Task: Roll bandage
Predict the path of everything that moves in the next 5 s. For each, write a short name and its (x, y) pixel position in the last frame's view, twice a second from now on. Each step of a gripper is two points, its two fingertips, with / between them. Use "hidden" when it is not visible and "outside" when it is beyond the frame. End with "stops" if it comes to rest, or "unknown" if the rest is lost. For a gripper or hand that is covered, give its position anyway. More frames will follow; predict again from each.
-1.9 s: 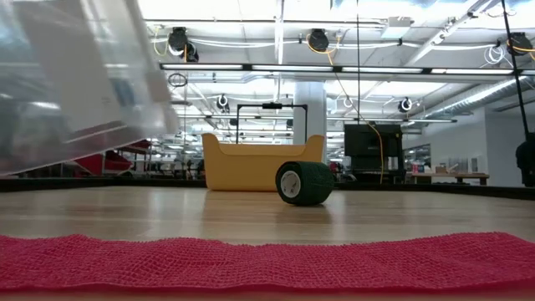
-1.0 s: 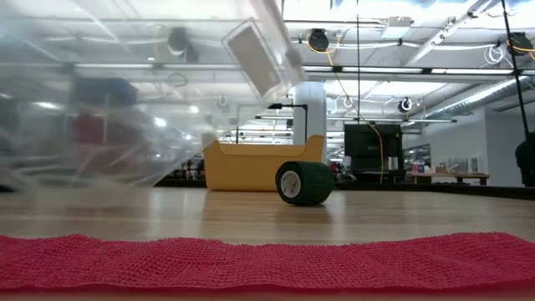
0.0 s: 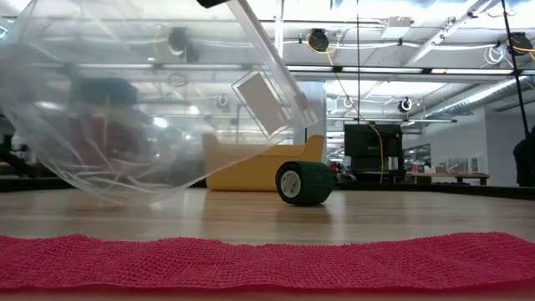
clear plastic zipper bag: (138, 92) (138, 92) (141, 92) (147, 92) (162, 91) (178, 91) (211, 93) (205, 95) (212, 95) (246, 89) (258, 86)
robot's right gripper: outside (205, 2)/(205, 2) outside outside outside outside outside outside outside outside outside

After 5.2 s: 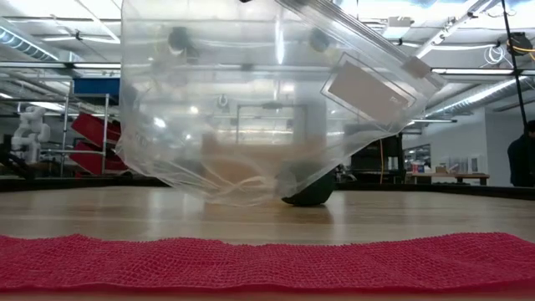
clear plastic zipper bag: (257, 87) (263, 87) (269, 88) (304, 83) (340, 81) (356, 83) (339, 82) (371, 87) (338, 84) (326, 76) (288, 66)
green bandage roll: (306, 183) (302, 183) (299, 183) stops
robot's left gripper: outside outside outside outside (233, 14)/(228, 18) outside outside outside outside outside outside

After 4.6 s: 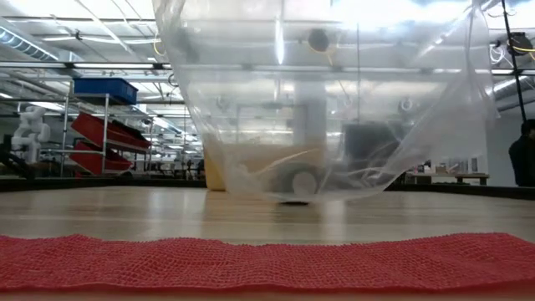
clear plastic zipper bag: (326, 74) (278, 64) (252, 88) (297, 84) (294, 88) (305, 86) (312, 85) (303, 85) (307, 86) (311, 87) (312, 87)

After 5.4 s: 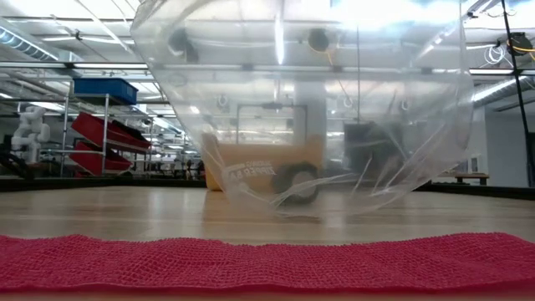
clear plastic zipper bag: (306, 87) (278, 86) (266, 85) (267, 84) (270, 83) (265, 69) (249, 35) (214, 59) (227, 79) (222, 89) (216, 92)
robot's left gripper: outside outside outside outside outside outside outside outside outside (196, 13)/(196, 13) (196, 15)/(196, 15)
robot's right gripper: outside outside outside outside outside outside outside (288, 15)/(286, 19) outside/(302, 2) outside outside

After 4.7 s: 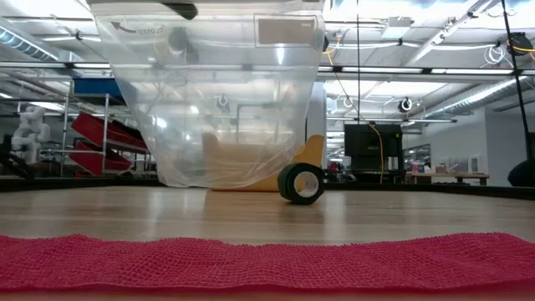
clear plastic zipper bag: (216, 90) (216, 94) (218, 98) (219, 100) (221, 102) (222, 104) (221, 104) (221, 105) (221, 105) (222, 104) (225, 103)
green bandage roll: (300, 183) (295, 184) (295, 184) (295, 184) (294, 184) (293, 184) (294, 183) (296, 180) (301, 171) (303, 166) hidden
robot's left gripper: (196, 13)/(196, 13) (195, 22)/(196, 22) (199, 29)/(199, 29) (205, 35)/(206, 36) stops
robot's right gripper: outside (342, 48)/(340, 44) (312, 123)/(321, 109) (305, 148)/(312, 130) (296, 170)/(303, 143) (292, 175)/(301, 151) (298, 178)/(303, 165) (303, 178)/(305, 170) (308, 165)/(310, 159) (317, 100)/(318, 96) outside

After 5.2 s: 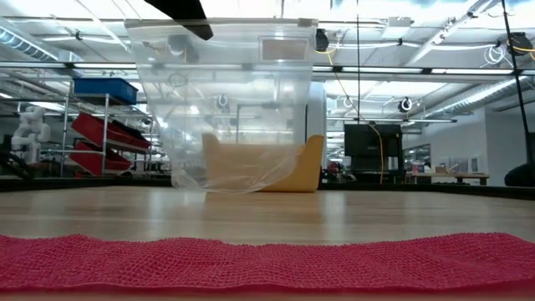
clear plastic zipper bag: (226, 102) (223, 104) (221, 106) (220, 107) (224, 107) (227, 107) (226, 97) (226, 79) (237, 100) (245, 94) (244, 94)
green bandage roll: hidden hidden hidden (251, 5) (255, 16) (258, 28) (260, 30) (260, 25) (262, 20) (266, 22) (272, 27)
robot's left gripper: (209, 35)/(209, 35) (208, 38)/(209, 38) (207, 43)/(207, 43) (209, 47)/(209, 47) (213, 38)/(213, 39) (218, 40)/(218, 41) (223, 39)/(223, 39) (228, 32)/(228, 33) (228, 38)/(228, 38) (241, 35)/(241, 35) (241, 33)/(241, 33)
robot's right gripper: outside outside outside outside outside (273, 13)/(276, 15) (275, 17)/(277, 19) (275, 8)/(278, 9) (279, 1)/(281, 2) (276, 17)/(279, 18) (290, 21)/(293, 21)

